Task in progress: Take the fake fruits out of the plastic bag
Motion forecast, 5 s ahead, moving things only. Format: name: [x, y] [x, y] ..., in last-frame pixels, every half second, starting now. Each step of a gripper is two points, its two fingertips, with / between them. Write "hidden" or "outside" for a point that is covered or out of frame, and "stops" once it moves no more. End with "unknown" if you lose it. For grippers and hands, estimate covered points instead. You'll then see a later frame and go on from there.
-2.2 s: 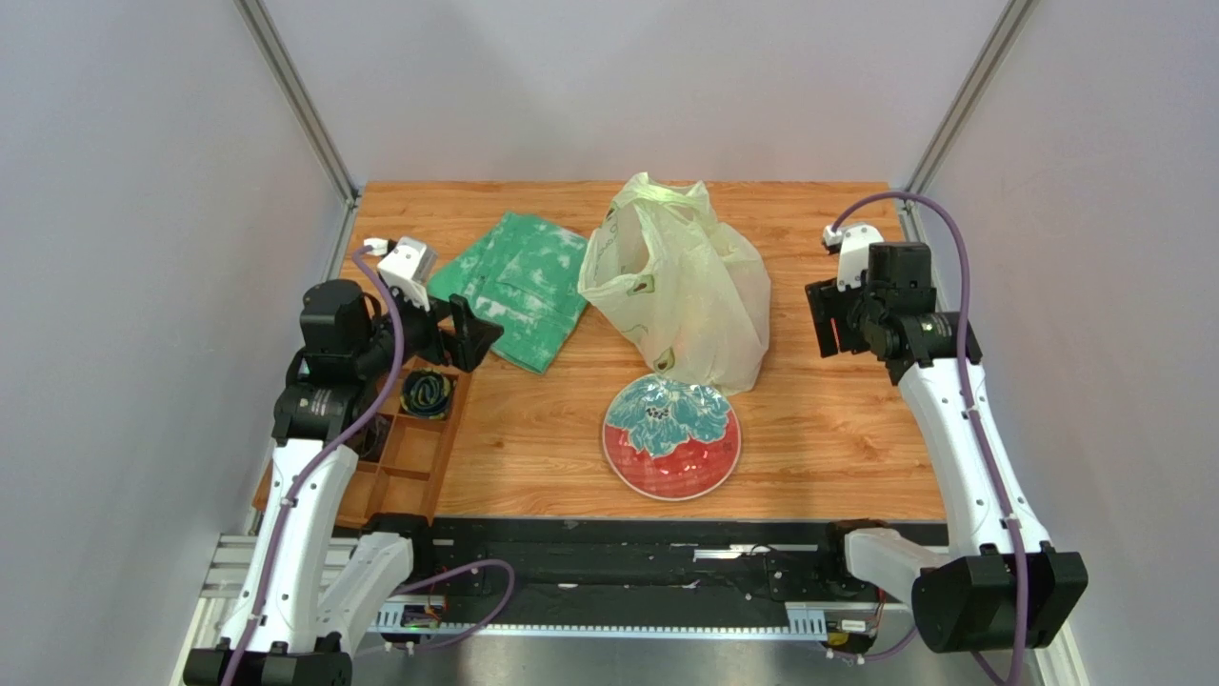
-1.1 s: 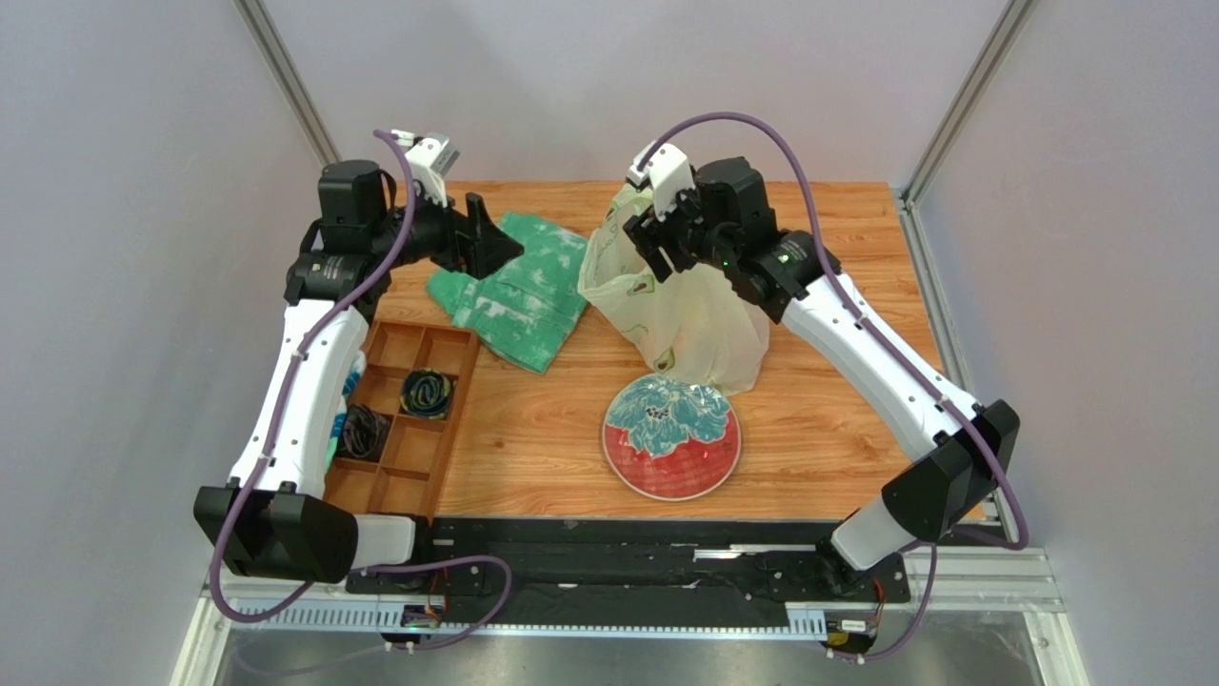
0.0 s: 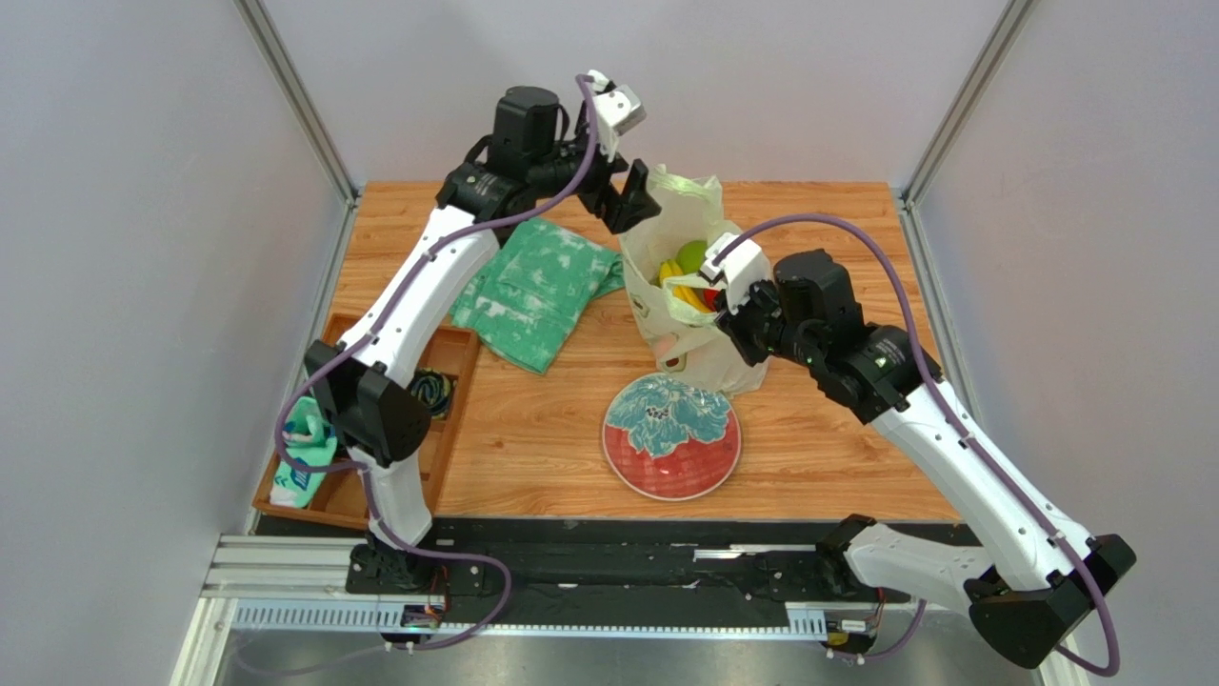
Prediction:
pale green plastic bag: [693, 282] [693, 271] [707, 271] [717, 271] [718, 288] [720, 292] [709, 320] [705, 317] [704, 314] [706, 308] [711, 306]
orange: hidden hidden hidden [747, 292] [748, 306] [749, 314] [745, 354] [741, 353] [737, 343] [738, 335] [726, 330]
yellow banana bunch: [680, 290] hidden hidden [678, 263] hidden [682, 271] hidden [680, 295] stops
green grape bunch: hidden hidden hidden [674, 284] [677, 290] [676, 290] [673, 320] stops
robot's left gripper: [626, 168]/[658, 207] [666, 150]/[671, 157] [624, 64]/[624, 64] [630, 215]/[630, 215] [626, 289]/[626, 289] [626, 283]/[626, 283] [612, 304]/[612, 304] [619, 303]/[619, 303] stops
robot's right gripper: [720, 324]/[720, 324] [731, 320]/[731, 320] [847, 76]/[847, 76] [841, 270]/[851, 269] [777, 270]/[811, 249] [730, 315]/[732, 312] [775, 383]/[776, 381] [735, 345]/[740, 336] [725, 362]/[748, 321] [742, 356]/[759, 326] [719, 304]/[741, 271]

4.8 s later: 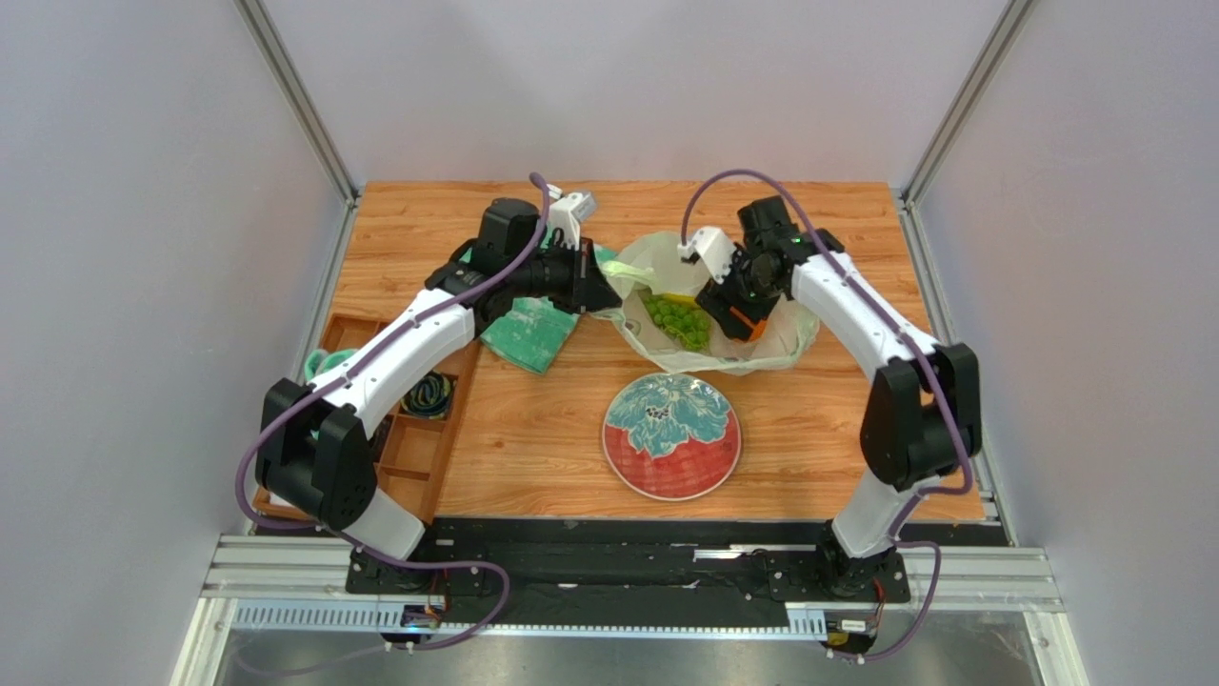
orange: [747, 324] [691, 340] [646, 393] [635, 436] [632, 448] [667, 437] [696, 412] [694, 407] [678, 397] [680, 409] [649, 420]
green grape bunch: [676, 318] [672, 320] hidden hidden hidden hidden [693, 337] [693, 340] hidden hidden [705, 318]
robot's left gripper: [620, 302]/[620, 302] [604, 273]/[633, 284] [484, 215]/[521, 232] [455, 271]/[492, 288] [460, 282]/[494, 295] [465, 286]/[496, 296] [470, 276]/[499, 285] [553, 264]/[581, 303] [670, 297]/[666, 358] [669, 329]/[656, 361] [668, 276]/[668, 276]
robot's right gripper: [730, 333]/[750, 303] [707, 323]/[726, 288] [640, 401]/[642, 358] [631, 452]/[629, 411] [624, 469]/[623, 430] [629, 467]/[629, 421] [575, 383]/[576, 325] [697, 347]/[727, 308] [738, 352]/[778, 327] [742, 371]/[781, 349] [742, 362]/[773, 340]

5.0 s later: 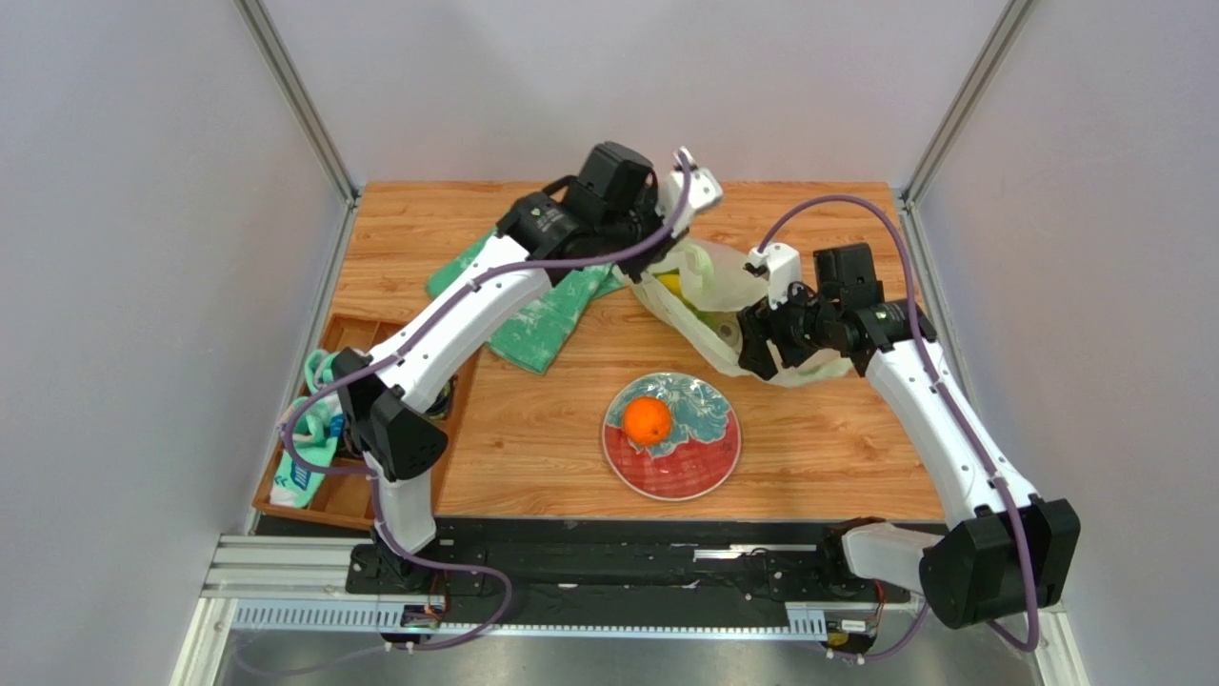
pale green plastic bag: [731, 305] [722, 307] [735, 312] [737, 318] [738, 316] [735, 280] [747, 306] [751, 325] [753, 315] stops
orange: [646, 421] [647, 416] [670, 408] [659, 414] stops
yellow banana bunch: [686, 290] [724, 299] hidden hidden hidden hidden hidden hidden [716, 309] hidden hidden
red apple: [712, 263] [722, 289] [750, 305] hidden hidden hidden [726, 250] [724, 267] [731, 269] [731, 271] hidden
robot's left gripper: [666, 258]/[666, 258] [703, 227]/[703, 227] [715, 271]/[715, 271] [690, 290]/[690, 290] [675, 294]/[675, 294] [662, 159]/[662, 159] [682, 221]/[682, 221] [657, 301]/[681, 323] [669, 291]/[689, 321] [712, 250]/[720, 312] [725, 336]/[724, 340]
robot's right gripper: [742, 362]/[772, 340] [864, 362]/[903, 355] [865, 360]/[917, 336] [846, 338]/[892, 322] [825, 346]/[858, 345] [884, 165]/[884, 165] [869, 275]/[869, 275] [826, 337]/[870, 313] [757, 338]/[783, 306] [775, 325]/[810, 291] [799, 310]/[838, 285]

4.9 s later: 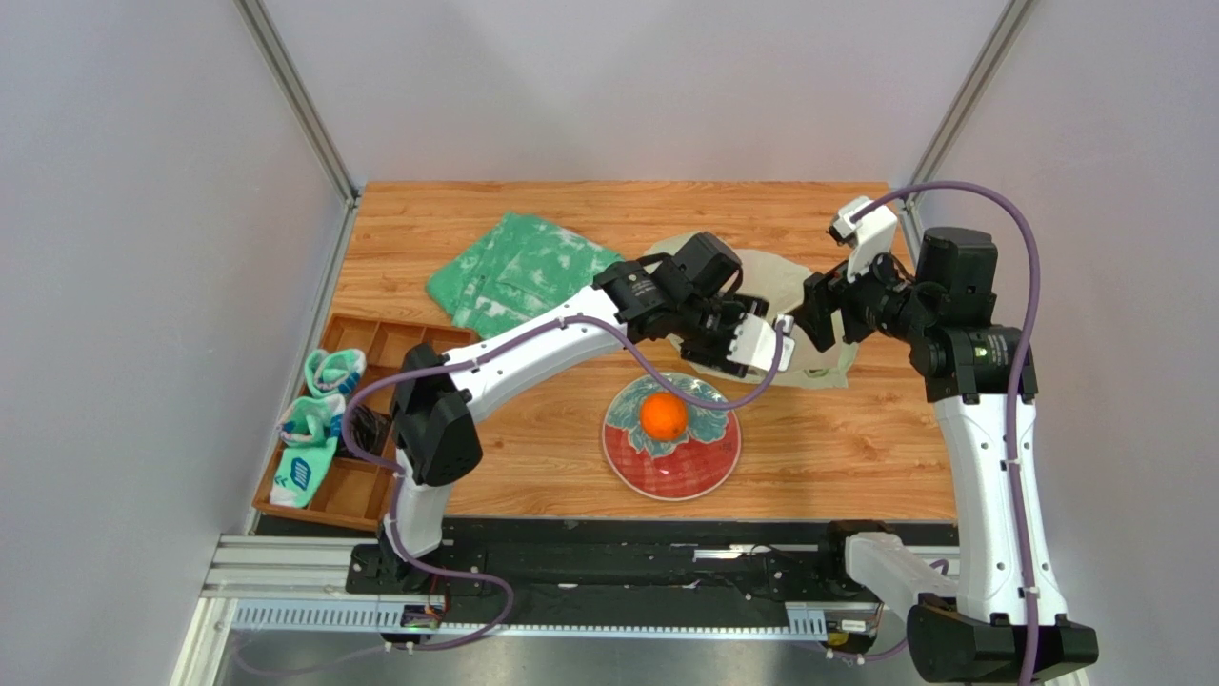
pale green plastic bag: [752, 314] [742, 304] [733, 299] [732, 312] [733, 308] [732, 301] [733, 300] [732, 290] [731, 280] [713, 285] [704, 293]
orange: [663, 415] [663, 415] [663, 415] [663, 415] [663, 415] [663, 415] [663, 415] [663, 415] [663, 415] [663, 415] [640, 438]
yellow banana bunch: hidden [718, 297] [713, 300] [720, 316] [715, 313] [708, 302] [714, 282] [716, 318] [721, 363] [716, 378] [685, 400]
red apple: hidden [728, 299] [718, 294] hidden [729, 299] [719, 295] [710, 290] [710, 281] stops
robot's left gripper: [737, 321]/[726, 355] [693, 259]/[693, 259] [697, 251]/[697, 251] [671, 276]/[671, 276] [670, 278]/[670, 278] [668, 277]/[668, 277] [666, 270]/[666, 270] [670, 241]/[670, 241] [671, 242]/[671, 242] [670, 253]/[670, 253] [666, 253]/[666, 253]
robot's right gripper: [794, 313]/[834, 286] [761, 319]/[774, 301] [741, 309]/[745, 301] [760, 386]/[763, 378] [745, 330]/[752, 309] [730, 338]/[740, 301] [735, 317]/[745, 285] [750, 348]/[762, 309] [734, 433]/[746, 401] [722, 409]/[740, 379] [697, 429]/[713, 397]

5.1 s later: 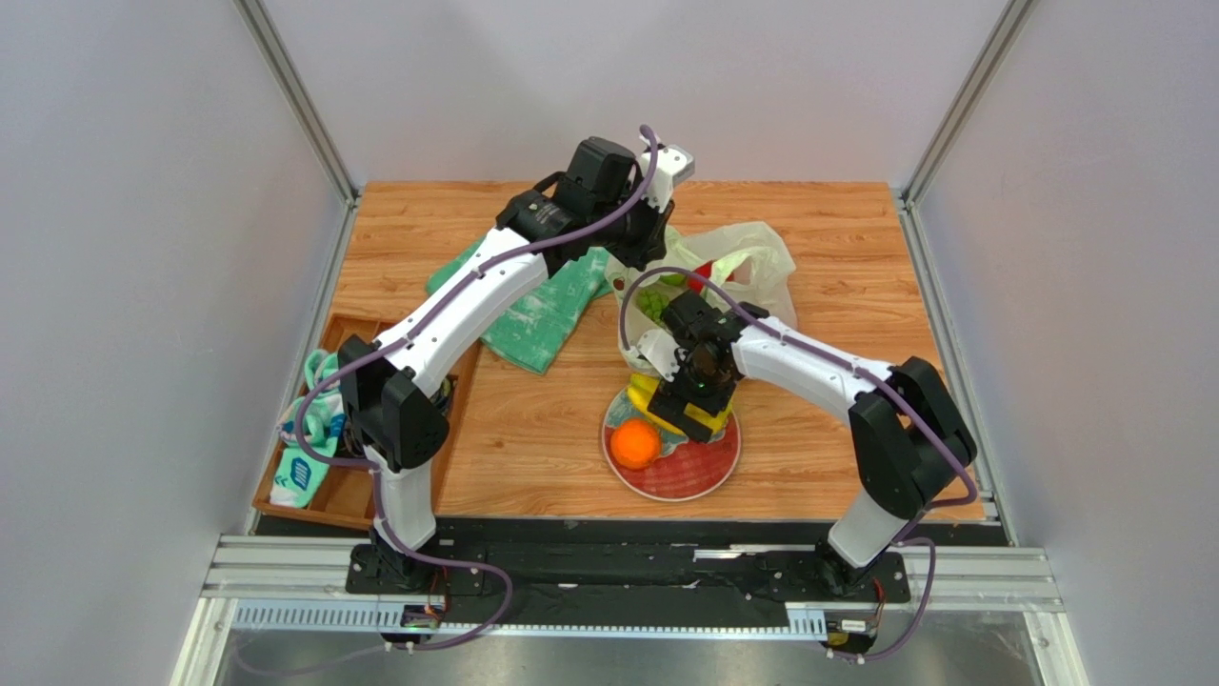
pale green plastic bag: [703, 295] [701, 301] [697, 314] [721, 324] [718, 324] [718, 317] [718, 307] stops
orange: [634, 444] [673, 453] [676, 452] [667, 459] stops
red apple: hidden hidden [773, 332] hidden hidden hidden [760, 318] [758, 307] [753, 303] [738, 381] [719, 448]
red apple: [707, 280] [707, 287] hidden [750, 320] hidden [726, 297] stops
green grape bunch: [663, 305] [665, 310] [668, 316] [683, 322] stops
robot's left gripper: [666, 254]/[666, 254] [666, 260]/[666, 260] [661, 278]/[661, 278] stops
robot's right gripper: [695, 439]/[717, 394] [710, 383]/[735, 323] [698, 308]/[710, 290] [786, 393]/[800, 375] [745, 331]/[753, 315] [745, 326]/[752, 308] [769, 338]/[790, 294] [769, 332]/[787, 303] [735, 302]/[758, 271] [741, 423]/[751, 384] [716, 463]/[717, 425]

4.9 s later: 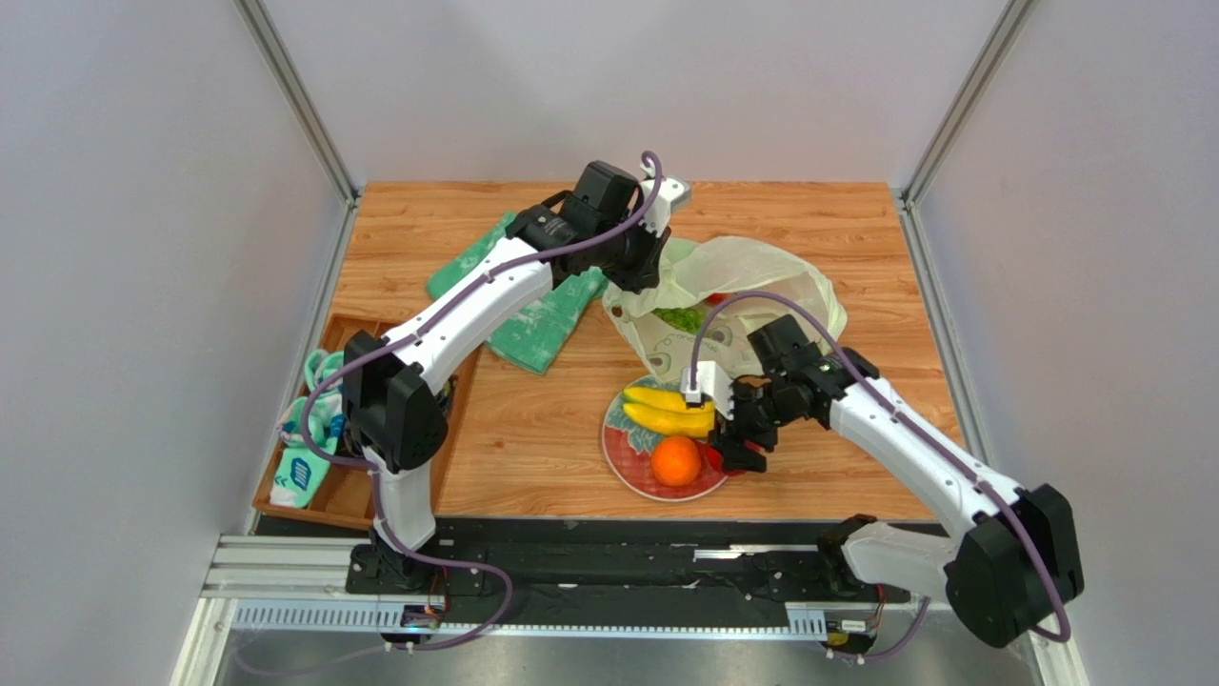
pale green plastic bag: [724, 309] [724, 309] [721, 311] [729, 319] [751, 335] [749, 327] [747, 303] [748, 300] [766, 349] [790, 379] [783, 360]
red apple: [718, 292] [718, 292] [718, 292] [722, 298] [743, 327] [740, 316] [721, 302] [730, 298] [750, 326] [779, 359] [775, 351]
green grape bunch: [686, 320] [686, 320] [686, 320] [687, 320] [703, 342] [710, 343] [700, 334] [703, 334] hidden [735, 374] [751, 375]
smooth green fruit: hidden hidden hidden hidden [709, 314] [700, 305] hidden hidden [720, 320] [740, 336] [732, 328]
robot's left gripper: [659, 284]/[659, 284] [656, 285]/[656, 285] [659, 288]/[659, 288] [667, 282]/[667, 282] [695, 282]/[695, 282] [689, 286]/[689, 286] [687, 292]/[687, 292] [688, 297]/[688, 297] [690, 292]/[690, 292] [712, 296]/[712, 296] [709, 295]/[709, 295]
robot's right gripper: [723, 466]/[725, 428] [717, 447]/[721, 389] [710, 311]/[725, 283] [806, 373]/[818, 361] [789, 369]/[801, 353] [743, 333]/[775, 301] [720, 329]/[747, 305] [742, 307]/[751, 298] [830, 429]/[849, 416] [810, 417]/[830, 393] [766, 371]/[794, 336]

